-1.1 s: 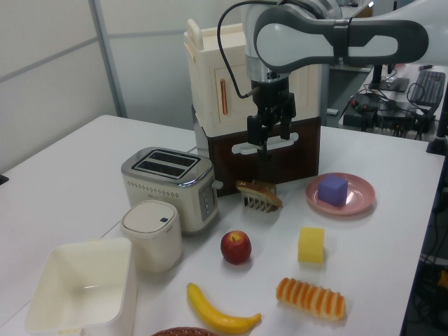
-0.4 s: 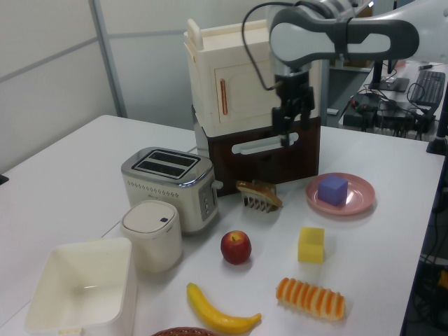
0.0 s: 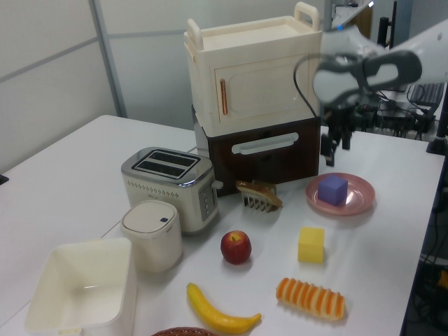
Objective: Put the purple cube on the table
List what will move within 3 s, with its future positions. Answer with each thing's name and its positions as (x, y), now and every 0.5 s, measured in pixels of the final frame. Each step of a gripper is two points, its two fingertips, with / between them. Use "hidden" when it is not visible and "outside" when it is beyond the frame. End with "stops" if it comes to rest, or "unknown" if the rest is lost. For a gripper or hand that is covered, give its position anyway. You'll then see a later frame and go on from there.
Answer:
purple cube: (333, 190) (333, 190) (330, 185) (300, 181) (268, 202) (267, 235) (271, 243)
gripper: (345, 147)/(330, 163) (347, 184)/(333, 201) (343, 185)/(335, 195) (314, 180)/(305, 190) (278, 189)/(268, 202) (280, 176)/(263, 196) (263, 161)/(243, 181)

